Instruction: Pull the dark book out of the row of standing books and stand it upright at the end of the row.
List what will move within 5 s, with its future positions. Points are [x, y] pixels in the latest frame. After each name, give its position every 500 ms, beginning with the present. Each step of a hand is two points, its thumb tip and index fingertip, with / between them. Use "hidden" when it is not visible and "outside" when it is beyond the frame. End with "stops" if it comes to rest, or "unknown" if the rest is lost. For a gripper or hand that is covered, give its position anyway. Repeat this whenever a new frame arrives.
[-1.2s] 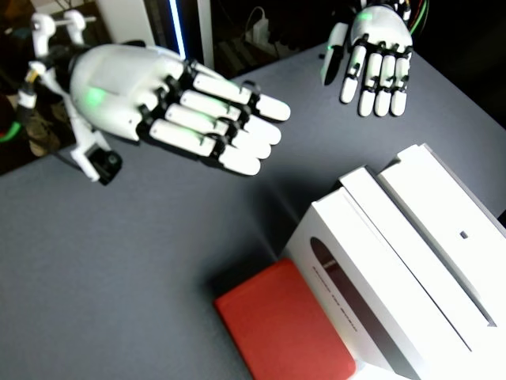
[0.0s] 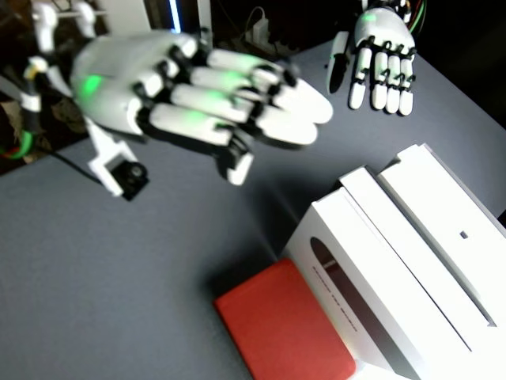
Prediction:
dark hardcover book: [390, 274] [390, 274] [391, 274] [392, 258] [392, 265] [391, 271] [388, 272] [388, 273] [382, 261] [370, 230] [369, 215]
left robot hand: [229, 89]/[328, 111] [304, 112]/[416, 142] [304, 128]/[398, 165] [312, 106]/[397, 140] [288, 95]/[363, 123] [266, 84]/[340, 105] [269, 94]/[364, 119] [290, 125]/[384, 168] [294, 124]/[379, 162] [286, 96]/[365, 124] [272, 85]/[346, 105]
right robot hand: [331, 92]/[354, 108] [331, 89]/[356, 106] [331, 91]/[355, 112] [334, 90]/[357, 110] [335, 90]/[360, 109] [337, 90]/[362, 108] [335, 90]/[361, 108] [334, 89]/[361, 108] [335, 89]/[363, 108] [337, 89]/[366, 107] [338, 88]/[367, 106]

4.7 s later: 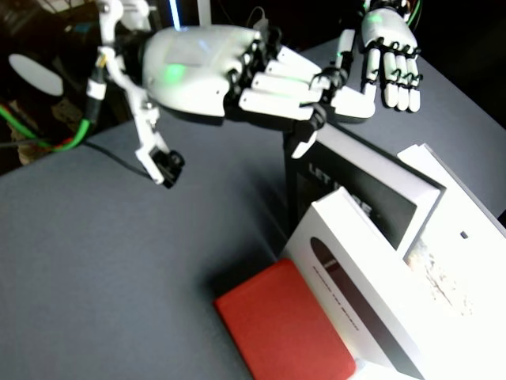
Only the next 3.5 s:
dark hardcover book: [364, 218] [372, 213] [363, 203] [331, 195] [317, 195] [307, 197] stops
left robot hand: [283, 85]/[360, 108] [265, 85]/[336, 103] [258, 80]/[327, 96] [241, 92]/[294, 112] [237, 77]/[291, 100] [220, 55]/[285, 67] [173, 35]/[263, 22] [134, 30]/[225, 4]
right robot hand: [338, 89]/[367, 107] [338, 88]/[368, 106] [337, 89]/[368, 107] [339, 89]/[371, 108] [340, 89]/[371, 107] [341, 88]/[373, 106] [350, 79]/[400, 81] [363, 55]/[430, 40]

